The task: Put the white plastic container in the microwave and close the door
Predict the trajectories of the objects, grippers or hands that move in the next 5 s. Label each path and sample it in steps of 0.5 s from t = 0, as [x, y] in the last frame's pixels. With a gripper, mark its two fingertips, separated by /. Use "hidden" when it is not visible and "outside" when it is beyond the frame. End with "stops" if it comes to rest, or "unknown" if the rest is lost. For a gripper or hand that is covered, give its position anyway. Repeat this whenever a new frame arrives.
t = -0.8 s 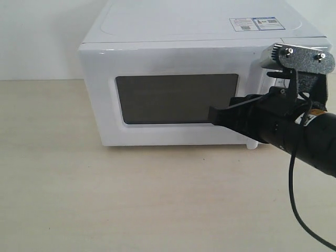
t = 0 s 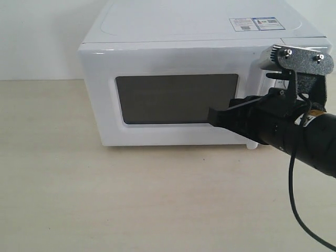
robot's right gripper: [232, 104]/[232, 104] [234, 96]/[234, 96] [247, 79]/[247, 79] outside outside outside outside outside stops

